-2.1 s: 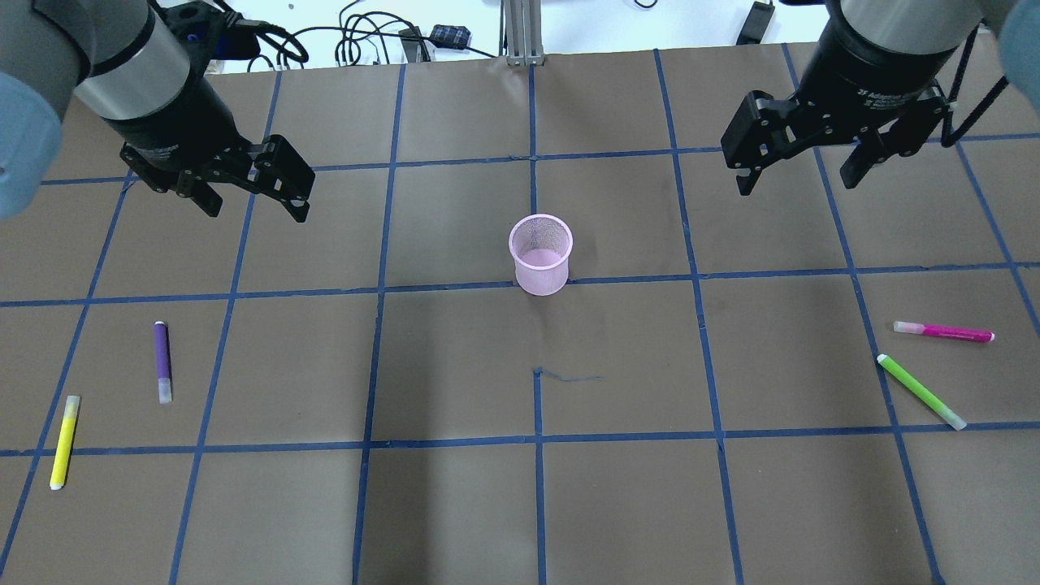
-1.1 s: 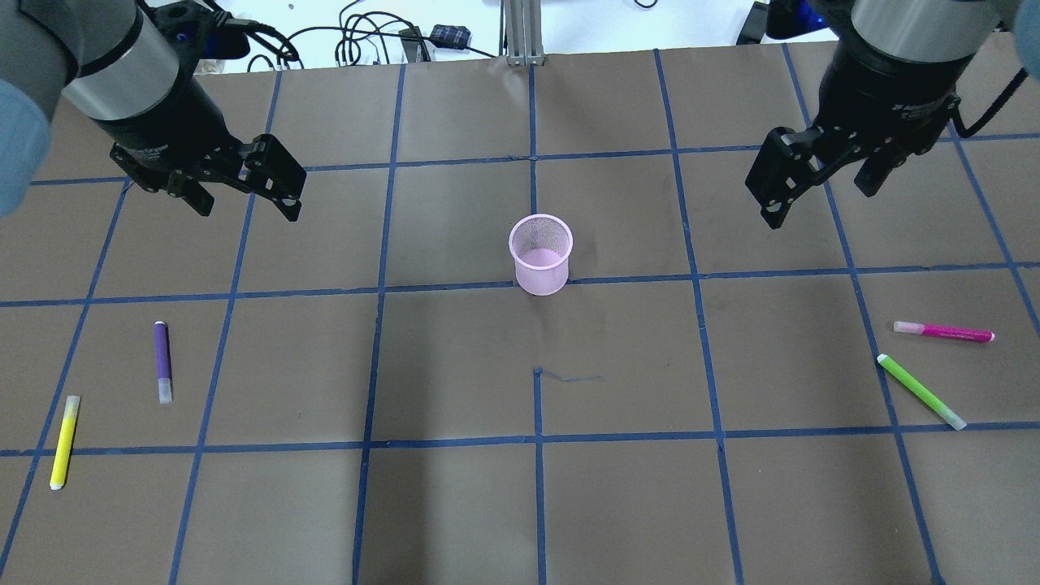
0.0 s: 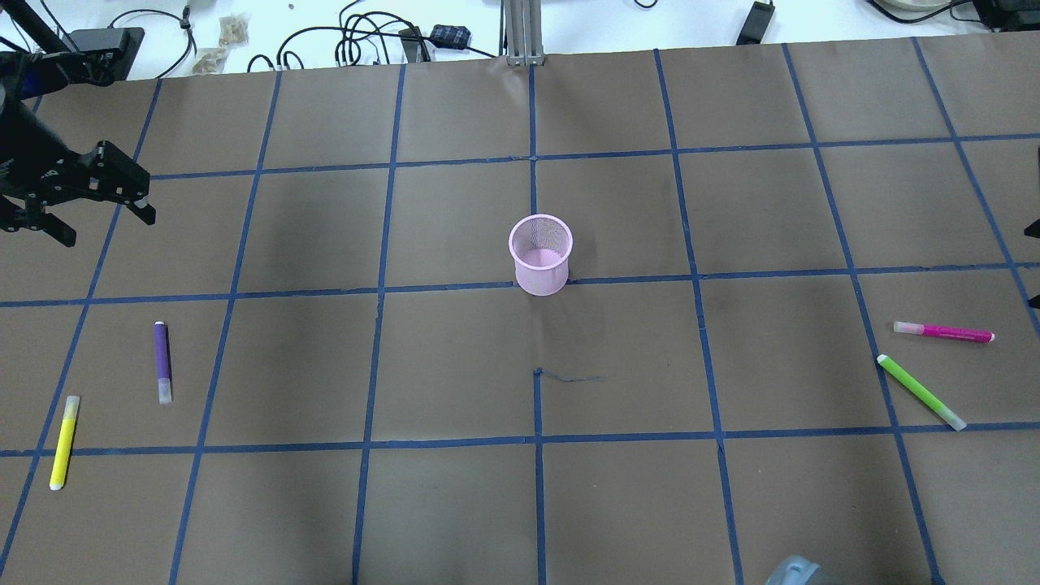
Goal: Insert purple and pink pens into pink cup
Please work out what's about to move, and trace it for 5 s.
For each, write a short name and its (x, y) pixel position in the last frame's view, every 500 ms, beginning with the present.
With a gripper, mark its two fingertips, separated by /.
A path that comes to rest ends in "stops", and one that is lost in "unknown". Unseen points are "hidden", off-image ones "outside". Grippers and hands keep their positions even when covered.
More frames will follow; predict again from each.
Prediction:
purple pen: (162, 361) (162, 361) (162, 361) (162, 361) (162, 361) (162, 361) (161, 348) (157, 320) (153, 293) (152, 247) (171, 226)
pink pen: (944, 332) (944, 332) (944, 332) (944, 332) (945, 330) (945, 328) (933, 307) (905, 265) (878, 223) (749, 196) (623, 181)
robot's left gripper: (80, 239)/(154, 220) (85, 263)/(150, 247) (102, 299)/(159, 279) (121, 324)/(175, 300) (132, 331)/(183, 307) (140, 338)/(180, 319) (151, 338)/(175, 325) (157, 328)/(167, 323) (138, 265)/(148, 260) (137, 208)/(149, 204) (157, 187)/(169, 184)
robot's right gripper: (1034, 302)/(1031, 237) (995, 343)/(983, 281) (980, 345)/(967, 294) (974, 344)/(962, 303) (970, 341)/(960, 309) (965, 331)/(962, 320) (974, 325)/(971, 315) (993, 285)/(991, 273) (916, 229)/(915, 216) (780, 200)/(779, 187) (669, 182)/(668, 169)

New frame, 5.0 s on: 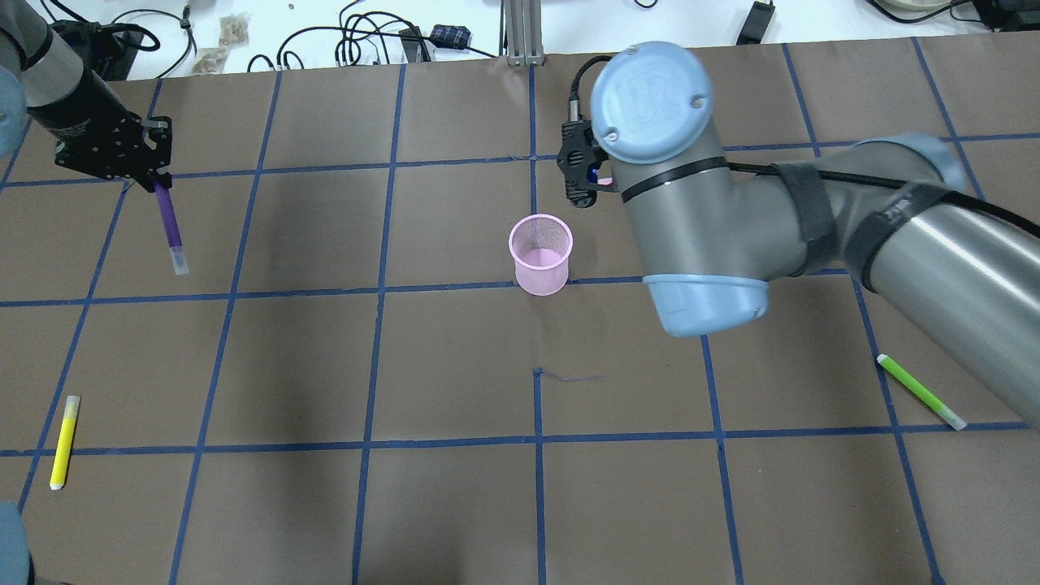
purple pen: (171, 226) (174, 226) (174, 222) (175, 222) (176, 224) (177, 225) (176, 221) (196, 205) (262, 178) (357, 169) (435, 172)
pink pen: (624, 180) (595, 201) (574, 219) (563, 231) (553, 241) (546, 249) hidden (546, 249) stops
robot's left gripper: (156, 187)/(168, 184) (161, 187)/(173, 184) (161, 183)/(173, 181) (163, 184)/(175, 181) (164, 185)/(176, 182) (164, 186)/(176, 183) (161, 181)/(173, 179) (173, 163)/(185, 161) (251, 130)/(264, 128) (337, 125)/(349, 121) (408, 136)/(419, 129)
robot's right gripper: (673, 182)/(673, 169) (618, 201)/(615, 189) (594, 218)/(591, 206) (581, 230)/(576, 220) (577, 235)/(571, 223) (581, 243)/(562, 201) (609, 190)/(595, 143) (682, 154)/(687, 106) (743, 190)/(778, 147) (709, 190)/(788, 159) (697, 174)/(783, 161)

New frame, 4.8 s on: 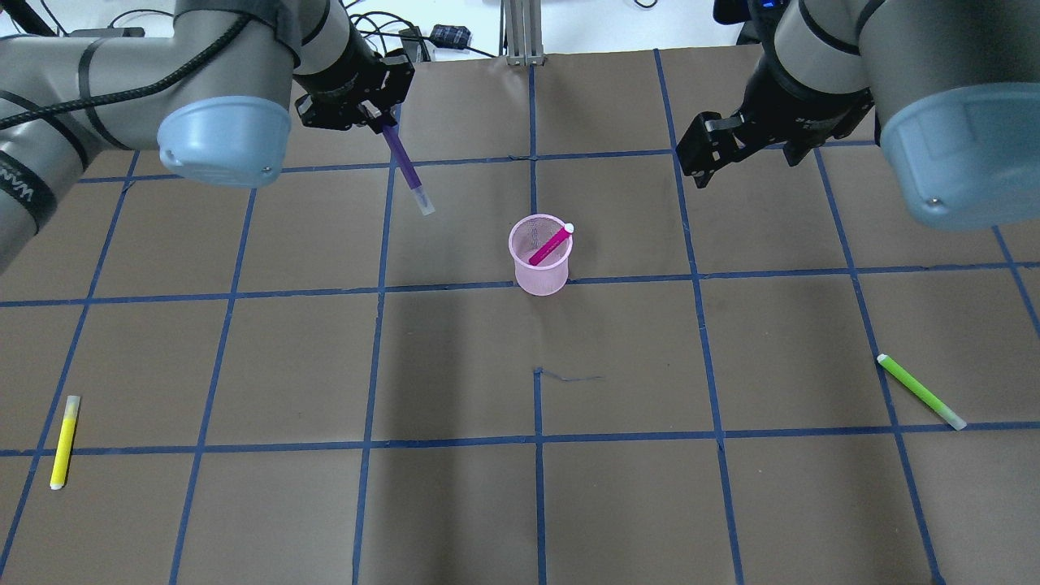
purple pen: (408, 167) (482, 182) (505, 193) (518, 200) (523, 206) (529, 215) (533, 224) (535, 232) (536, 240) stops
robot's left gripper: (382, 127)/(393, 121) (456, 144)/(467, 138) (481, 155)/(492, 149) (492, 164)/(503, 158) (500, 170)/(511, 165) (502, 176)/(512, 171) (507, 183)/(518, 178) (504, 188)/(525, 177) (486, 184)/(543, 156) (447, 177)/(506, 150) (351, 180)/(420, 167)

